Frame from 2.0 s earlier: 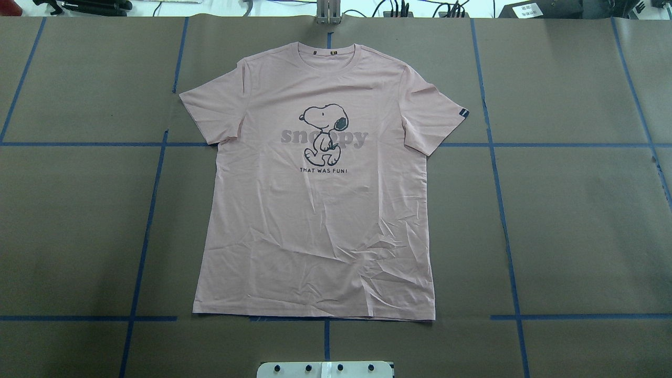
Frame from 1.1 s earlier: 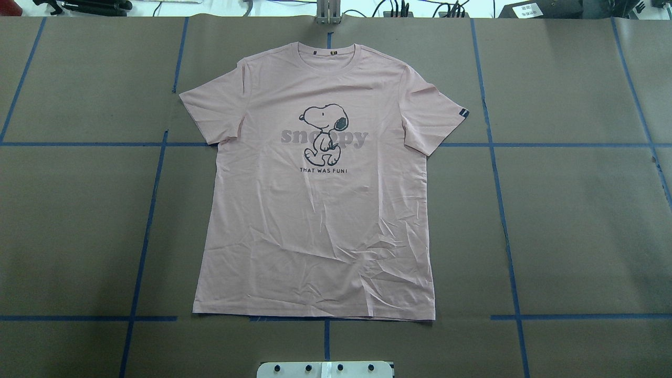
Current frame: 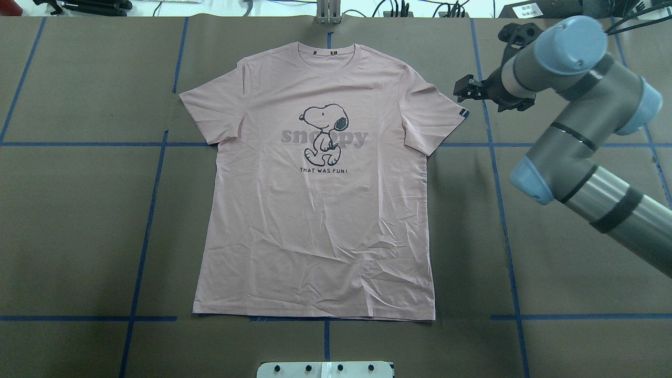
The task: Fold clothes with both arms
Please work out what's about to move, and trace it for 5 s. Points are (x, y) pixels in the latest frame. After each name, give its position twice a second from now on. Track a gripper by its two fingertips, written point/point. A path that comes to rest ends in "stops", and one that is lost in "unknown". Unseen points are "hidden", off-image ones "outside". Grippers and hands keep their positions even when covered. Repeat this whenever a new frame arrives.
robot's right gripper: (462, 100)/(499, 108) (450, 96)/(479, 104) (455, 99)/(479, 106) (455, 101)/(477, 108) (453, 103)/(475, 109) (452, 103)/(474, 110) (453, 105)/(472, 111) (460, 112)/(462, 113) (439, 107)/(441, 107) (400, 99)/(401, 99) (386, 91)/(390, 93)

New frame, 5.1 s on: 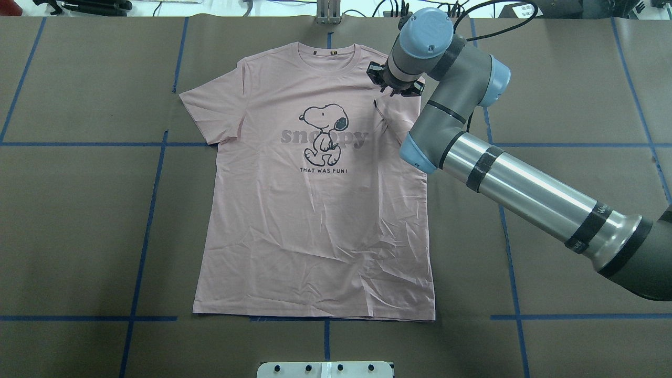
robot's left gripper: outside outside outside (71, 81)/(104, 81) (146, 87)/(177, 88) (171, 94)/(197, 96) (183, 97)/(195, 97) (195, 92)/(196, 92) (225, 92)/(226, 92) (264, 101)/(264, 101) (273, 94)/(273, 94)
robot's right gripper: (382, 89)/(391, 92) (369, 88)/(401, 102) (374, 118)/(409, 138) (391, 147)/(427, 166) (400, 153)/(437, 172) (403, 155)/(439, 175) stops

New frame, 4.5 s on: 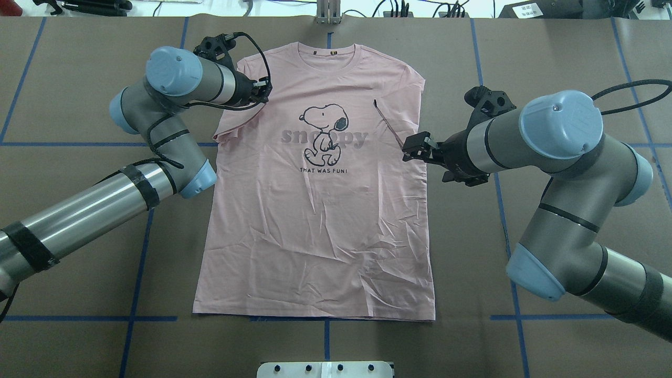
robot's left gripper: (266, 101)/(266, 100) (273, 93)/(273, 93) (266, 96)/(278, 91) (265, 123)/(286, 115) (259, 150)/(279, 141) (258, 154)/(280, 143) (259, 154)/(280, 143) (257, 154)/(279, 142) (227, 175)/(251, 160) (177, 227)/(206, 210) (177, 276)/(207, 258)
robot's right gripper: (406, 157)/(442, 176) (406, 158)/(442, 176) (403, 161)/(438, 180) (384, 208)/(419, 233) (397, 273)/(427, 297) (409, 301)/(439, 326) (416, 306)/(445, 329) (428, 315)/(431, 317) (428, 316)/(428, 316) (425, 318)/(425, 318) (422, 317)/(422, 318)

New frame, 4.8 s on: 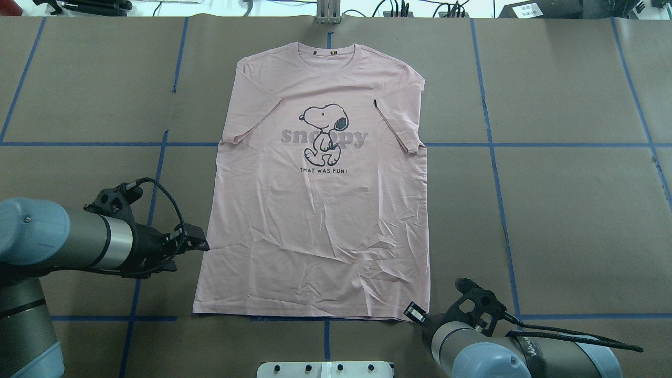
pink Snoopy T-shirt: (320, 188) (320, 188) (320, 188) (320, 188) (320, 188) (320, 188) (326, 200) (326, 196) (325, 161) (324, 140) (323, 131)
robot's left gripper: (176, 264)/(206, 246) (177, 292)/(208, 275) (181, 301)/(209, 286) (185, 314)/(209, 301) (194, 314)/(202, 310) (200, 311)/(200, 311) (209, 327)/(210, 326) (206, 305)/(207, 304) (213, 185)/(214, 184) (208, 107)/(209, 106) (213, 84)/(213, 83)
robot's right gripper: (423, 318)/(423, 318) (422, 315)/(423, 316) (421, 313)/(421, 314) (421, 311)/(421, 312) (421, 308)/(422, 308) (422, 306)/(423, 306) (441, 318)/(441, 319) (446, 283)/(447, 284) (431, 174)/(432, 174) (436, 98)/(437, 98) (425, 78)/(426, 78)

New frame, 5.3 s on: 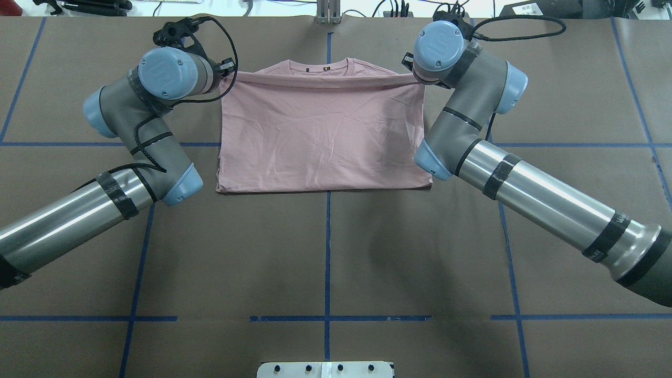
robot's left gripper: (219, 78)/(220, 78) (225, 77)/(226, 76) (216, 83)/(217, 82) (214, 83)/(217, 82) (214, 89)/(223, 85) (212, 92)/(221, 88) (210, 92)/(218, 87) (191, 80)/(200, 75) (192, 76)/(201, 71) (194, 74)/(203, 68) (197, 73)/(205, 66)
robot's right gripper: (425, 77)/(426, 77) (422, 80)/(422, 80) (417, 81)/(417, 81) (409, 77)/(417, 82) (398, 80)/(427, 96) (416, 136)/(448, 156) (419, 163)/(444, 182) (412, 163)/(435, 182) (409, 166)/(430, 183) (411, 169)/(416, 173) (413, 184)/(414, 185)

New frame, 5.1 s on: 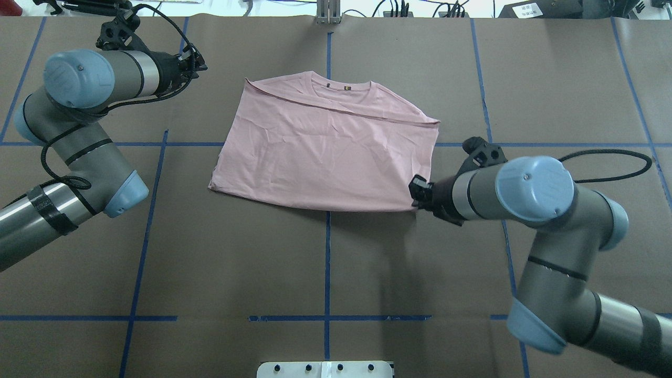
pink Snoopy T-shirt: (329, 147) (356, 238) (364, 270) (366, 282) (366, 282) (366, 282) (366, 282) (366, 282) (366, 282) (366, 282) (366, 277)
robot's left gripper: (198, 75)/(206, 68) (197, 92)/(206, 84) (213, 124)/(223, 114) (230, 159)/(244, 146) (244, 237)/(264, 225) (238, 268)/(259, 256) (233, 271)/(253, 260) (233, 266)/(249, 256) (233, 264)/(246, 256) (238, 255)/(239, 255) (234, 235)/(234, 235)
robot's right gripper: (414, 204)/(415, 204) (394, 345)/(396, 346) outside (429, 338)/(469, 360) (446, 224)/(480, 252) (452, 207)/(486, 237) (445, 200)/(477, 230) stops

